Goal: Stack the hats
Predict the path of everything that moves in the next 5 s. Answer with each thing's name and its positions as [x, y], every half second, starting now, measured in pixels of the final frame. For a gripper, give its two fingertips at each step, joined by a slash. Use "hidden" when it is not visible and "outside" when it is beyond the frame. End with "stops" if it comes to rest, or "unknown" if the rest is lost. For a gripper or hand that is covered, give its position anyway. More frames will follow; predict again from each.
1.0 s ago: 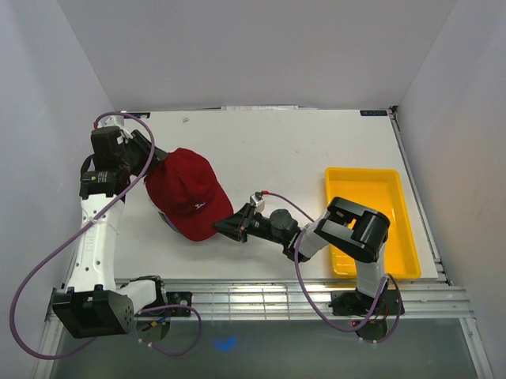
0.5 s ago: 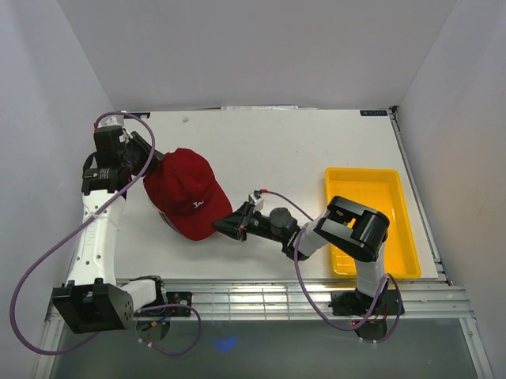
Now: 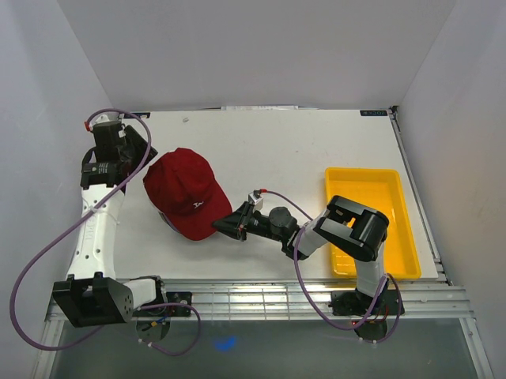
robot's left gripper: [140, 162]/[153, 150] [143, 170]/[152, 163] [148, 169]/[150, 167] [151, 168]/[151, 168] [152, 168]/[152, 168] [153, 169]/[153, 169] [146, 173]/[152, 168] [138, 173]/[152, 161] [143, 156]/[157, 144] [160, 162]/[171, 153] [159, 162]/[170, 154]

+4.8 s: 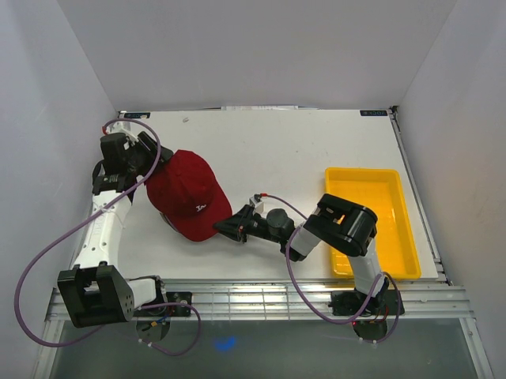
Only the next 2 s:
robot's left gripper: [160, 161]/[171, 153] [157, 164]/[169, 155] [154, 167]/[168, 157] [149, 154]/[164, 143] [152, 124]/[171, 110]
robot's right gripper: [213, 226]/[214, 227] [214, 226]/[215, 228] [221, 234]/[224, 240] [225, 233]/[230, 239] [248, 222]/[257, 226]

